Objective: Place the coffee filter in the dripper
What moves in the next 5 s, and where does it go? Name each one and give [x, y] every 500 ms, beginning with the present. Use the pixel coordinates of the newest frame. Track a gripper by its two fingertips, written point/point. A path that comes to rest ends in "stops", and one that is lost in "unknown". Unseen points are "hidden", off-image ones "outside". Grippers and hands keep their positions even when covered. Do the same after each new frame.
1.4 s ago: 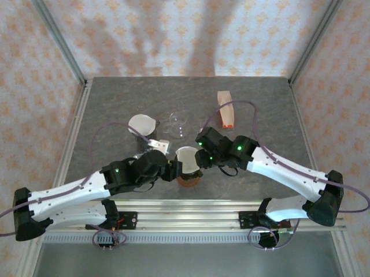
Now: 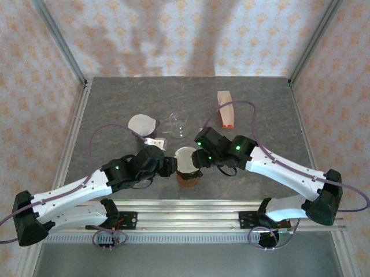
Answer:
robot's right gripper: [197, 159]/[208, 157] [191, 158]/[205, 154] [199, 162]/[210, 159] [190, 156]/[205, 152] [188, 160]/[203, 155] [190, 164]/[205, 159] [191, 165]/[205, 160] [191, 165]/[205, 160] [189, 162]/[203, 158] [195, 160]/[209, 157] [197, 161]/[212, 157]

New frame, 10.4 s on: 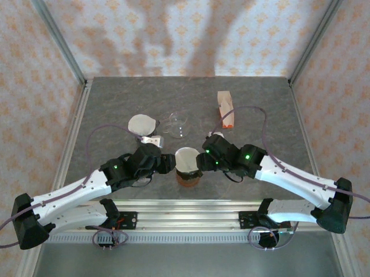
white paper coffee filter: [188, 160] [188, 159] [188, 160] [188, 160] [188, 160] [188, 160] [188, 160] [188, 160] [189, 159] [195, 155] [208, 146]
amber carafe with dark dripper: [188, 170] [188, 170] [188, 170] [188, 170] [188, 170] [188, 170] [188, 170] [188, 170] [189, 169] [196, 166] [208, 157]
robot's left gripper: [166, 159]/[174, 159] [166, 159]/[174, 159] [165, 159]/[175, 159] [163, 154]/[178, 153] [154, 155]/[168, 155] [160, 173]/[166, 173] [175, 187]/[175, 187] [179, 184]/[179, 184] [179, 182]/[179, 182] [186, 177]/[186, 177] [198, 169]/[199, 169]
robot's right gripper: [201, 161]/[216, 158] [202, 160]/[217, 158] [203, 159]/[218, 157] [205, 155]/[220, 153] [215, 161]/[230, 160] [221, 169]/[234, 169] [222, 170]/[235, 170] [222, 168]/[235, 168] [223, 167]/[236, 167] [227, 166]/[239, 166] [233, 165]/[245, 166]

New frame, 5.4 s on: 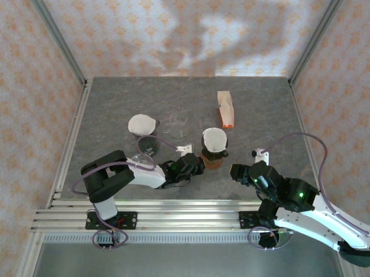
white paper coffee filter: [214, 140] [220, 137] [220, 137] [220, 137] [219, 136] [216, 131] [208, 119] [204, 113] stops
amber carafe with dark dripper: [214, 151] [219, 147] [219, 147] [219, 147] [218, 147] [214, 141] [206, 131] [203, 125] stops
robot's left gripper: [203, 162]/[203, 162] [206, 157]/[206, 157] [203, 159]/[207, 159] [191, 157]/[206, 158] [177, 154]/[191, 156] [166, 156]/[181, 158] [158, 156]/[172, 158] [148, 157]/[162, 158] [138, 159]/[152, 160] [130, 162]/[143, 163] [131, 163]/[145, 164]
robot's right gripper: [233, 166]/[246, 167] [234, 167]/[246, 168] [237, 172]/[240, 173] [227, 169]/[227, 170] [224, 167]/[224, 167] [219, 159]/[219, 159] [209, 144]/[209, 144] [211, 149]/[212, 149] [189, 144]/[197, 145] [167, 119]/[175, 120] [167, 116]/[176, 117]

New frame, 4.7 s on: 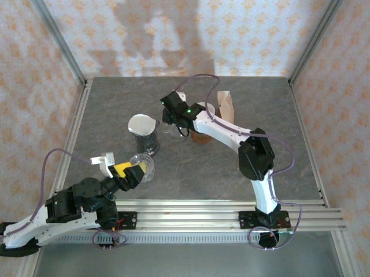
clear glass server: [177, 125] [177, 125] [177, 125] [178, 136] [186, 159] [192, 171] stops
clear ribbed dripper: [142, 167] [142, 167] [142, 167] [142, 167] [142, 167] [142, 167] [142, 167] [142, 168] [146, 167] [164, 164] [182, 160]
robot's left gripper: [131, 163]/[144, 164] [132, 164]/[146, 165] [131, 164]/[144, 165] [131, 164]/[144, 165] [131, 164]/[144, 165] [131, 164]/[144, 164] [130, 164]/[143, 164] [129, 165]/[140, 164] [129, 165]/[142, 165] [137, 163]/[150, 162] [151, 162]/[168, 163]
robot's right gripper: [167, 115]/[175, 116] [166, 117]/[174, 117] [170, 121]/[172, 121] [172, 130]/[173, 130] [179, 157]/[179, 157] [183, 167]/[190, 165] [153, 159]/[163, 156] [149, 161]/[157, 159] [151, 161]/[152, 161] [168, 152]/[168, 152] [199, 153]/[199, 153]

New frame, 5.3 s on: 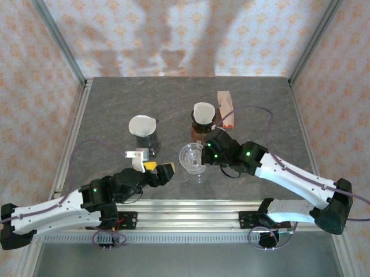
robot's right gripper: [205, 153]/[205, 153] [207, 156]/[207, 156] [202, 157]/[214, 158] [213, 149]/[227, 150] [231, 127]/[240, 130] [230, 114]/[237, 116] [225, 102]/[230, 102] [225, 103]/[229, 103] [226, 103]/[230, 103] [226, 106]/[228, 106] [229, 102]/[229, 102]

